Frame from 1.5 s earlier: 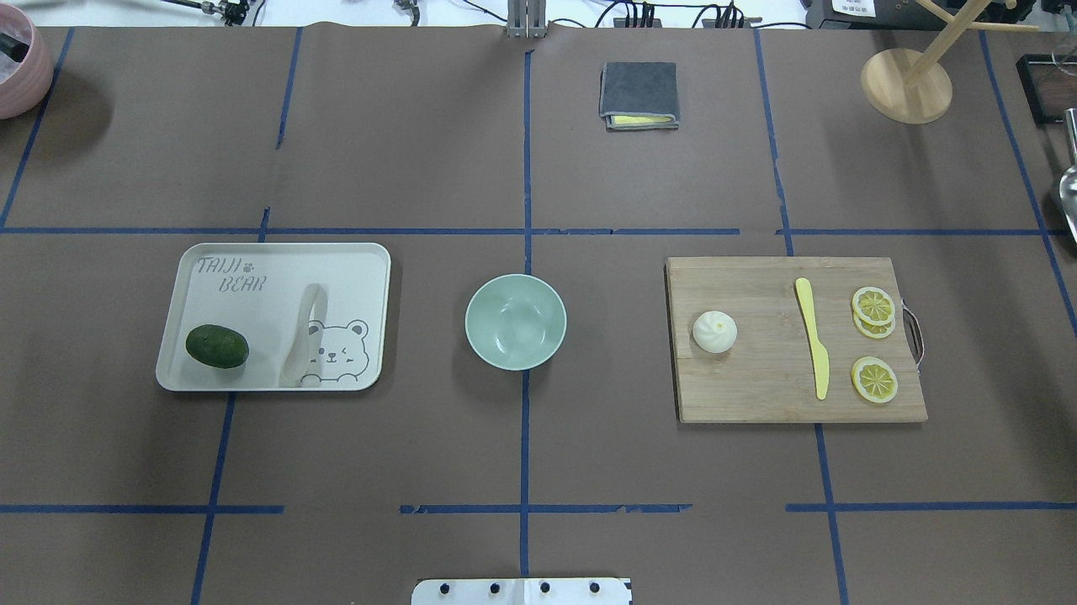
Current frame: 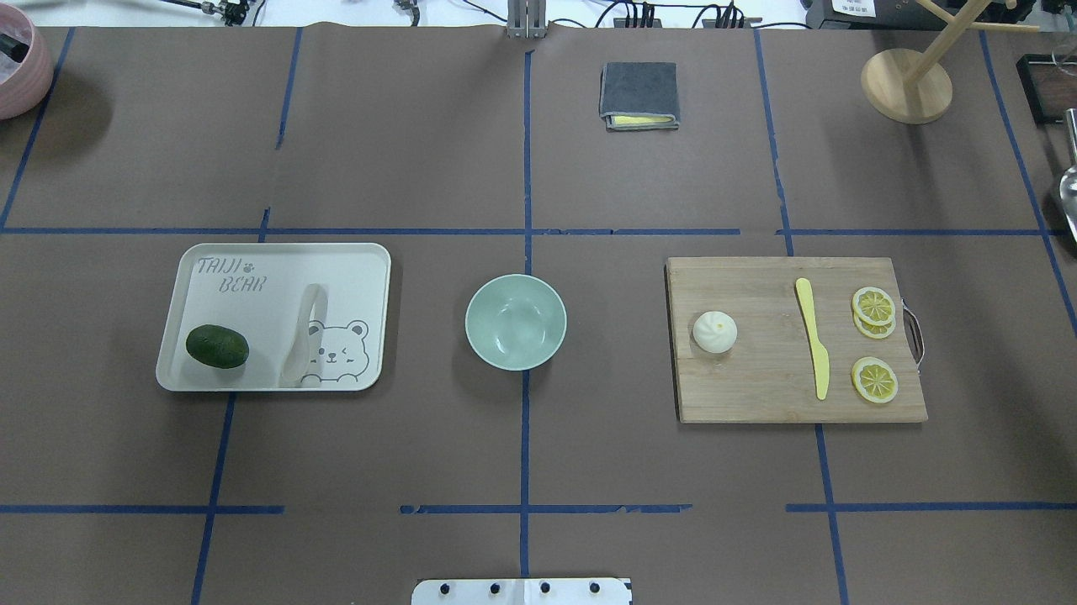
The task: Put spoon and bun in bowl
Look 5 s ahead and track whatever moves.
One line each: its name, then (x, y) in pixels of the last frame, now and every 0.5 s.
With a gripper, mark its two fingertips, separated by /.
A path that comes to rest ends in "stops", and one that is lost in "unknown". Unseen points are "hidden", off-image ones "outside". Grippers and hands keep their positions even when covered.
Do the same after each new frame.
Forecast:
white ceramic spoon: (303, 336) (303, 336) (303, 336) (303, 336) (303, 336) (317, 328) (343, 313) (378, 302) (433, 300) (489, 298) (506, 303)
robot's left gripper: outside (76, 243)/(132, 246) (195, 266)/(254, 264) (248, 284)/(306, 286) (274, 314)/(327, 318) (291, 321)/(319, 323) (316, 310)/(326, 311) (389, 274)/(400, 274) (464, 253)/(476, 252) (498, 277)/(509, 276) (504, 282)/(520, 281)
robot's right gripper: outside (1048, 243)/outside (1001, 248)/(1061, 236) (977, 254)/(1036, 243) (970, 259)/(1029, 247) (968, 261)/(1027, 249) (968, 262)/(1026, 250) (936, 272)/(995, 262) (861, 295)/(919, 292) (768, 318)/(828, 320) (708, 335)/(769, 337)

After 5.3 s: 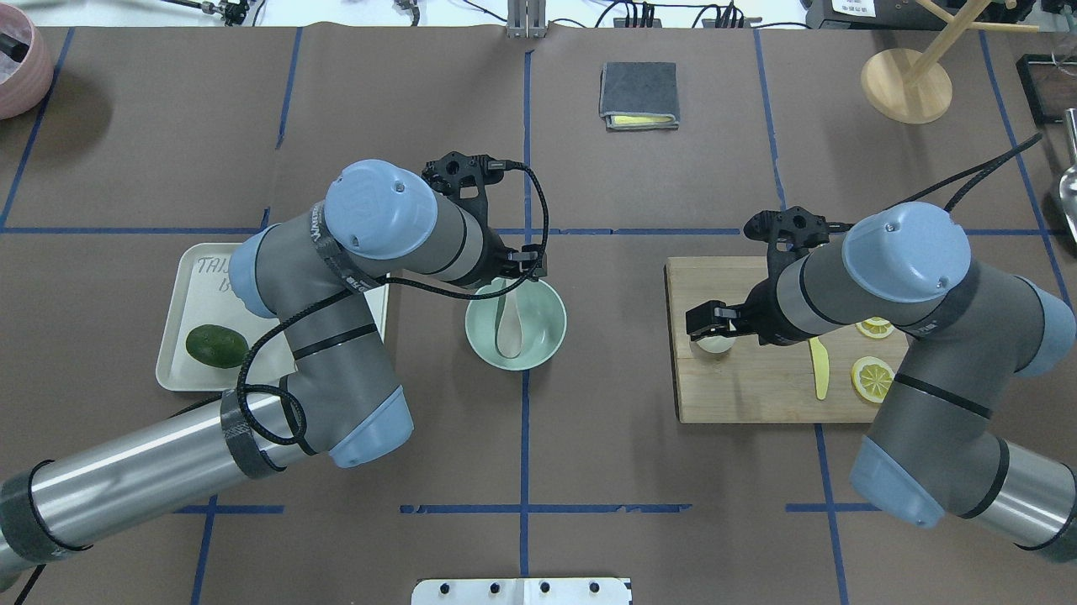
white steamed bun: (715, 331) (715, 331) (715, 331) (715, 331) (711, 330) (669, 316) (592, 297) (535, 317) (529, 335) stops
robot's left gripper: (493, 275)/(533, 273) (458, 252)/(508, 247) (441, 243)/(492, 237) (430, 241)/(480, 235) (417, 243)/(467, 238) (396, 225)/(446, 219) (325, 212)/(376, 212) (315, 212)/(366, 212) (313, 213)/(365, 213) (277, 216)/(329, 221) (145, 179)/(202, 199)
robot's right gripper: (695, 333)/(757, 336) (695, 328)/(754, 330) (696, 330)/(751, 332) (694, 331)/(745, 332) (712, 331)/(722, 331) (683, 310)/(689, 310) (595, 292)/(600, 292) (534, 313)/(539, 313) (520, 317)/(534, 319) (553, 277)/(614, 288) (749, 221)/(812, 223)

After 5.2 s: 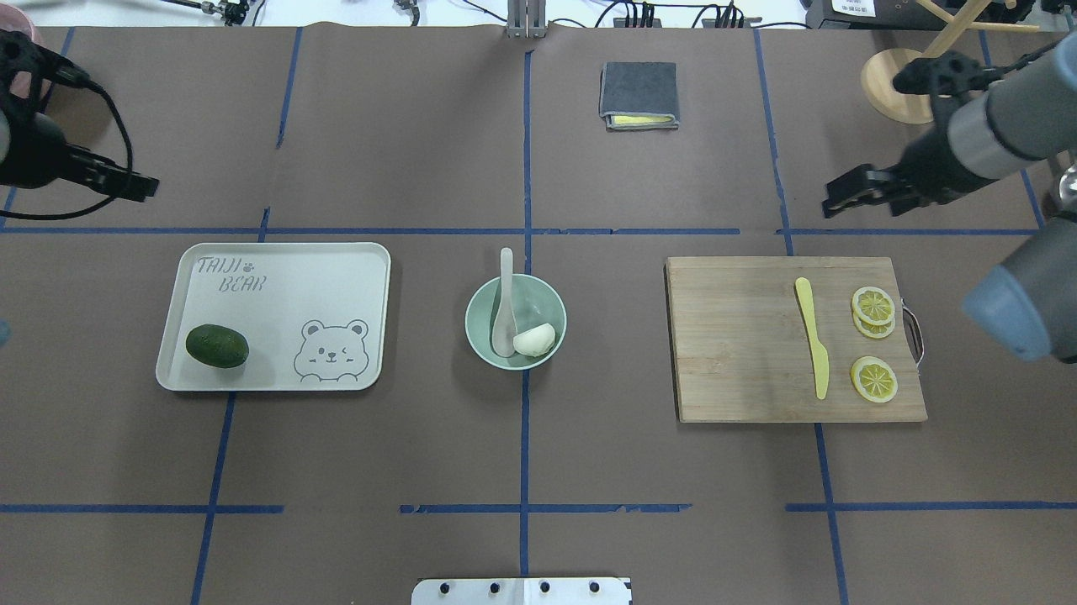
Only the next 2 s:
robot's left gripper: (88, 158)/(152, 187) outside outside outside outside
robot's right gripper: (823, 212)/(885, 209) (1011, 209)/(1075, 193) outside outside outside

